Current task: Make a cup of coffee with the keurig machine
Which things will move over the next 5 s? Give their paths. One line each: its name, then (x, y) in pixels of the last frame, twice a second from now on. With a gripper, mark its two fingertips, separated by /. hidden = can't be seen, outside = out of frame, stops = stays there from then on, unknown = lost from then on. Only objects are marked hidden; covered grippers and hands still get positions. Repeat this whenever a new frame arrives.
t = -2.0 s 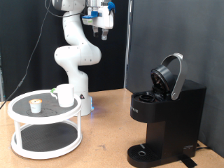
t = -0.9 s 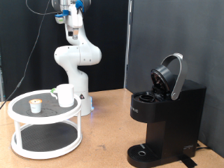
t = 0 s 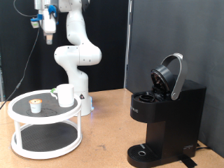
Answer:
white coffee pod with orange rim: (36, 106) (36, 106) (36, 106) (36, 106) (36, 106) (36, 106) (36, 106) (36, 106) (36, 106) (36, 106) (36, 101)
gripper: (46, 41)/(48, 44) (41, 43)/(43, 46) (40, 51)/(41, 55) (34, 68)/(34, 72) (32, 79)/(33, 84) (34, 88)/(34, 94) (34, 94)/(35, 100) (34, 98)/(35, 104) (34, 100)/(35, 107) (34, 101)/(35, 106) (35, 98)/(36, 101)

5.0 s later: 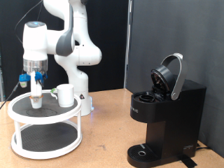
white coffee pod with orange rim: (36, 101) (37, 93) (50, 83) (63, 78) (82, 70) (98, 66) (112, 60) (129, 58) (139, 59) (140, 66) (141, 77)
gripper: (35, 98)/(36, 101) (34, 86)/(34, 90) (48, 80)/(49, 82) (62, 74)/(63, 76) (79, 68)/(80, 69) (97, 63)/(99, 64) (107, 59)/(110, 60) (127, 56)/(131, 57) (135, 55)/(140, 56) (135, 65)/(140, 66) (137, 75)/(141, 77)

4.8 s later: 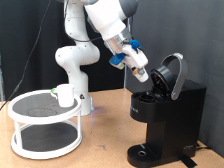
white coffee pod with orange rim: (141, 74) (141, 82) (142, 89) (145, 93) (146, 95) (146, 95) (147, 98) stops
gripper: (136, 72)/(141, 74) (137, 80)/(142, 82) (138, 86)/(143, 89) (139, 89)/(144, 92) (138, 89)/(146, 94) (138, 85)/(148, 90) (139, 86)/(149, 91) (141, 86)/(151, 91) (139, 82)/(148, 86) (148, 66)/(157, 68) (158, 47)/(168, 46)

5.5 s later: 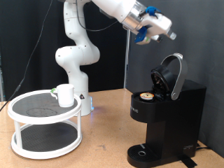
black Keurig lid with silver handle: (168, 77) (168, 77) (168, 77) (168, 77) (168, 77) (168, 77) (168, 77) (166, 77) (162, 79) (159, 81) (156, 86)
gripper: (163, 40)/(173, 38) (179, 31)/(190, 28) (190, 35)/(203, 33) (194, 40)/(209, 41) (192, 47)/(202, 48) (192, 53)/(193, 53) (187, 56)/(187, 56) (179, 55)/(179, 55) (171, 54)/(171, 54) (155, 60)/(155, 60) (141, 71)/(141, 71)

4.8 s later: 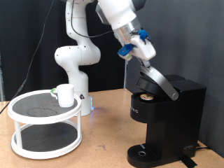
black Keurig lid with silver handle: (156, 84) (154, 89) (154, 91) (154, 92) stops
gripper: (146, 66)/(146, 66) (135, 80)/(135, 80) (133, 87)/(133, 87) (132, 92)/(132, 92) (132, 95)/(132, 95) (131, 95)/(131, 95) (130, 94)/(130, 94) (132, 87)/(132, 87) (133, 76)/(133, 76) (128, 78)/(128, 78) (113, 78)/(113, 78)

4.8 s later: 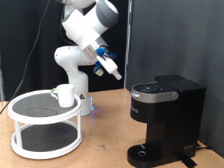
gripper: (120, 79)/(120, 79) (113, 78)/(113, 78) (103, 76)/(103, 76) (98, 74)/(98, 74) (86, 68)/(86, 68) (74, 67)/(74, 67) (66, 69)/(66, 69) (54, 68)/(54, 68) (49, 70)/(49, 70) (48, 78)/(45, 81) (53, 84)/(49, 90)

